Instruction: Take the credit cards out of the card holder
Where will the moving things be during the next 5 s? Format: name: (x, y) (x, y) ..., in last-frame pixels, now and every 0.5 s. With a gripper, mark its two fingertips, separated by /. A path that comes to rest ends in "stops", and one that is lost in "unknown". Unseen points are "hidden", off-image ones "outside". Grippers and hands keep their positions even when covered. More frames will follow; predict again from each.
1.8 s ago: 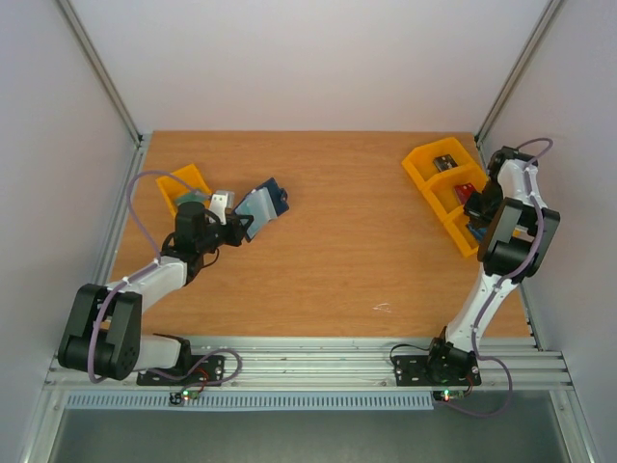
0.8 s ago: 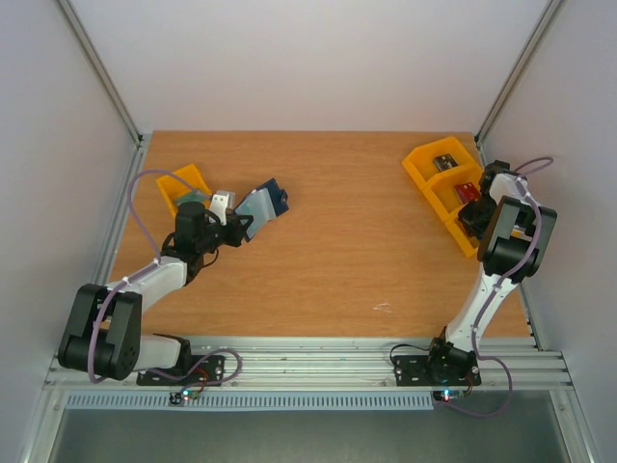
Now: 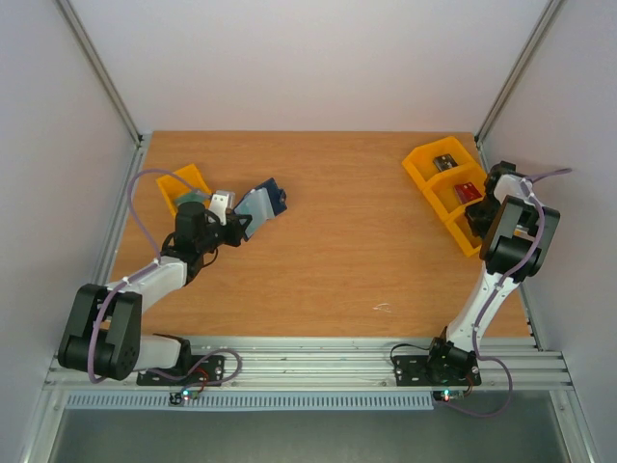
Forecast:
dark blue card holder: (260, 207) (260, 207) (264, 203) (271, 196) (275, 193) (276, 189) (277, 185) (277, 186) (279, 187) (258, 184) (254, 183)
first teal credit card: hidden hidden hidden (260, 204) (265, 201) (267, 199) (267, 197) (267, 197) (269, 199) (248, 189) hidden
robot's left gripper: (248, 216)/(251, 216) (248, 216)/(251, 216) (249, 215)/(251, 216) (259, 203)/(261, 204) (262, 198)/(264, 200) (271, 199)/(273, 201) (271, 194)/(272, 196) (269, 193)/(270, 195) (269, 197)/(271, 199) (246, 194)/(249, 196) (229, 192)/(232, 194)
robot's right gripper: (476, 235)/(476, 235) (481, 229)/(481, 229) (491, 207)/(491, 207) (419, 135)/(422, 134) (276, 176)/(278, 173) (280, 187)/(292, 171) (268, 185)/(285, 160) (268, 184)/(273, 175) (285, 179)/(285, 179) (317, 173)/(323, 165) (244, 199)/(247, 189)

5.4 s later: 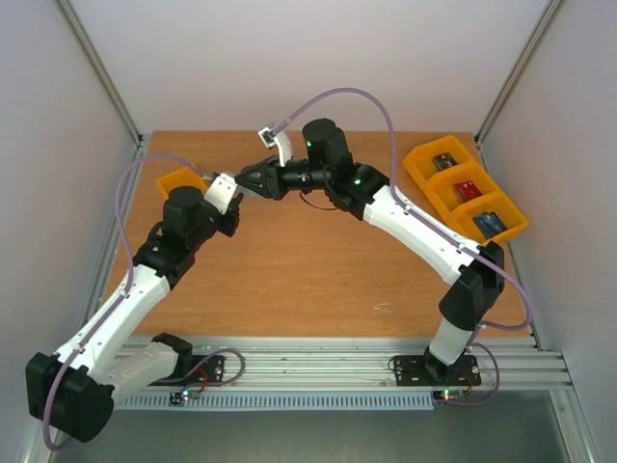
dark blue card holder: (253, 183) (255, 168) (268, 165) (274, 173) (273, 176) (270, 181) (273, 188) (273, 190) (274, 192) (275, 195) (277, 198)
first teal credit card: hidden (247, 176) (259, 177) (265, 185) (264, 189) (264, 193) (265, 201) (266, 204) (267, 207) (268, 209) (273, 209)
robot's left gripper: (239, 192)/(242, 194) (244, 179)/(247, 180) (258, 178)/(260, 180) (266, 187)/(267, 190) (265, 190)/(266, 193) (265, 195)/(266, 198) (267, 203)/(268, 206) (267, 202)/(268, 205) (266, 204)/(267, 208) (269, 210)/(269, 213) (269, 208)/(270, 215)
robot's right gripper: (238, 182)/(240, 176) (266, 181)/(269, 178) (274, 176)/(277, 170) (277, 185)/(278, 179) (274, 187)/(274, 183) (271, 193)/(271, 189) (272, 203)/(272, 198) (269, 212)/(267, 196) (265, 208)/(263, 198) (269, 203)/(269, 203) (275, 199)/(275, 199)

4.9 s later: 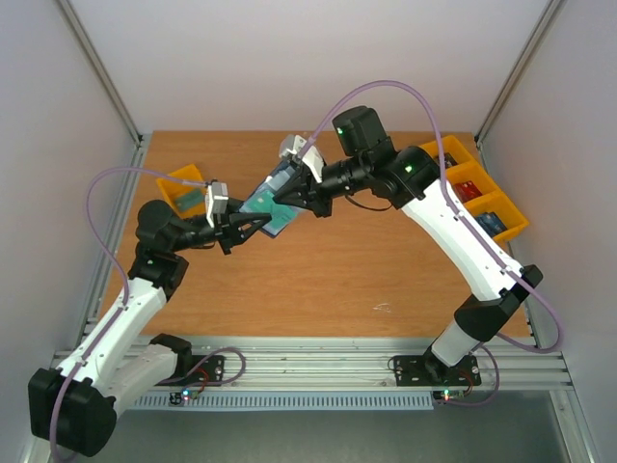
first teal credit card: (273, 209) (278, 203) (280, 203) (284, 201) (290, 199) (290, 196) (273, 195) (272, 198) (271, 196) (271, 196) (275, 192)
robot's right gripper: (275, 199)/(275, 199) (282, 193)/(282, 193) (282, 195)/(282, 194) (286, 200)/(286, 200) (299, 195)/(299, 195) (293, 195)/(293, 195) (277, 194)/(277, 194) (278, 198)/(278, 195) (290, 201)/(290, 197) (283, 200)/(283, 200) (289, 196)/(289, 196)

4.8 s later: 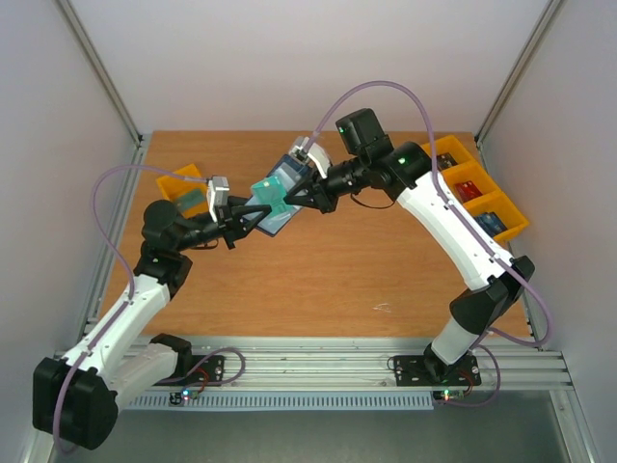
dark blue card holder: (278, 195) (278, 198) (282, 205) (297, 236) (306, 259) stops
first teal credit card: (272, 196) (297, 177) (333, 158) (334, 172) (334, 179) (324, 175) (300, 191) (280, 205) (271, 205) hidden hidden
robot's left gripper: (269, 203)/(270, 207) (269, 205)/(269, 208) (266, 209)/(267, 211) (294, 242)/(295, 244) (290, 249)/(303, 260) (259, 203)/(278, 226) (252, 185)/(269, 214) (272, 210)/(276, 213) (271, 210)/(271, 210) (234, 188)/(234, 188) (190, 193)/(190, 193)
robot's right gripper: (286, 199)/(286, 199) (296, 191)/(296, 191) (346, 163)/(346, 163) (346, 174)/(346, 174) (346, 189)/(346, 189) (334, 175)/(334, 175) (312, 194)/(312, 194) (290, 210)/(290, 210) (290, 207)/(295, 200) (337, 174)/(365, 151) (358, 160)/(389, 139)

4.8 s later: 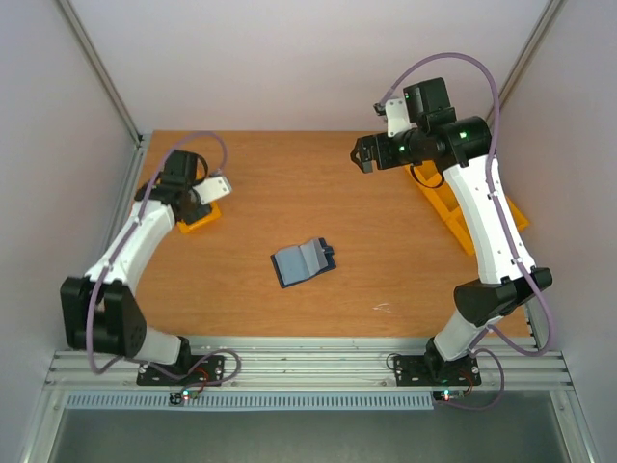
robot's left gripper: (198, 200)/(198, 200) (187, 189)/(187, 189) (189, 185)/(189, 185) (189, 189)/(189, 189) (190, 191)/(191, 195) (188, 188)/(194, 203) (183, 178)/(195, 201) (177, 139)/(205, 160) (202, 210)/(233, 213) (202, 229)/(232, 227) (200, 230)/(230, 227)
robot's right gripper: (353, 164)/(383, 142) (360, 161)/(389, 141) (357, 161)/(386, 142) (357, 159)/(386, 140) (357, 158)/(386, 139) (356, 158)/(385, 139) (354, 159)/(381, 140) (322, 194)/(343, 178) (285, 264)/(303, 241) (288, 273)/(307, 250) (284, 266)/(303, 241)

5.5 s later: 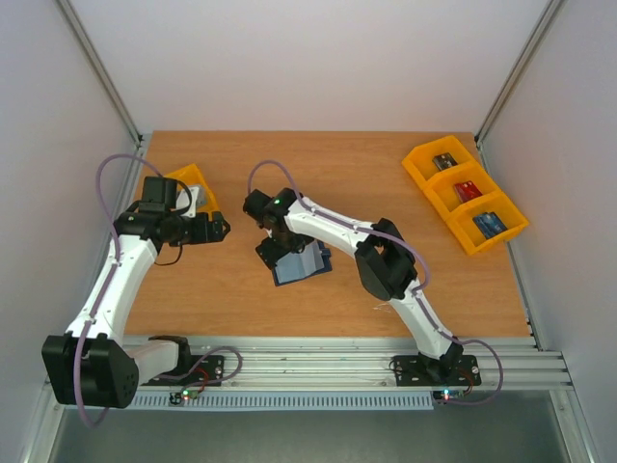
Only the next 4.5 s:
dark blue card holder: (300, 261) (297, 262) (294, 248) (285, 212) (276, 187) (270, 183) (265, 183) (253, 183) (247, 175) (253, 170)
second teal credit card: hidden hidden hidden hidden (277, 182) (273, 178) (270, 179) (258, 181) (253, 174) (264, 168)
robot's left gripper: (199, 230)/(229, 227) (198, 230)/(229, 227) (215, 238)/(240, 233) (237, 218)/(256, 220) (250, 189)/(264, 200) (264, 191)/(270, 196) (267, 194)/(267, 195) (242, 201)/(243, 201) (246, 193)/(247, 194) (255, 189)/(256, 190)
robot's right gripper: (275, 269)/(294, 243) (286, 267)/(294, 259) (283, 257)/(291, 250) (275, 210)/(283, 203) (269, 188)/(277, 180) (263, 186)/(271, 178) (262, 185)/(270, 177) (283, 186)/(302, 170) (260, 201)/(264, 186) (274, 187)/(275, 179)

